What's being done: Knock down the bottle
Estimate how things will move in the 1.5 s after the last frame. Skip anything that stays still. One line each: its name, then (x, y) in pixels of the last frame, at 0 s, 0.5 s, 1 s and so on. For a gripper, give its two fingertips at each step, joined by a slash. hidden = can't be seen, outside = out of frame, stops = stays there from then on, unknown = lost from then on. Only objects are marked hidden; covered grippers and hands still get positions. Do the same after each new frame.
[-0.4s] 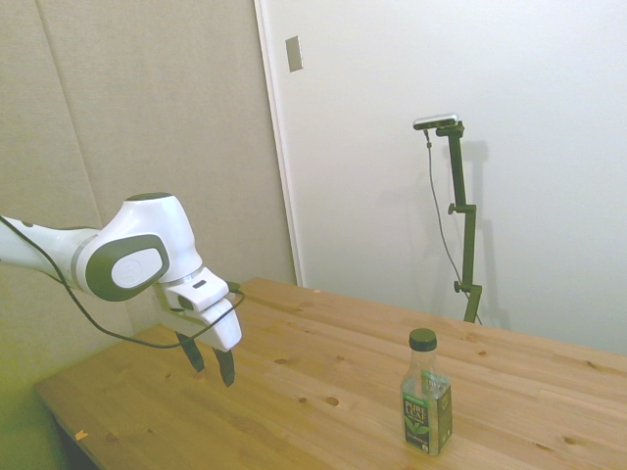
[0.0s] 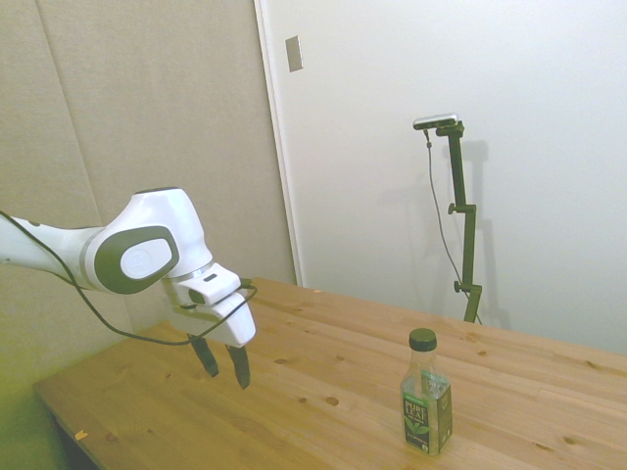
gripper: (241, 381)/(214, 370) (310, 384)/(278, 370) (379, 377)/(342, 364) (413, 373)/(388, 365)

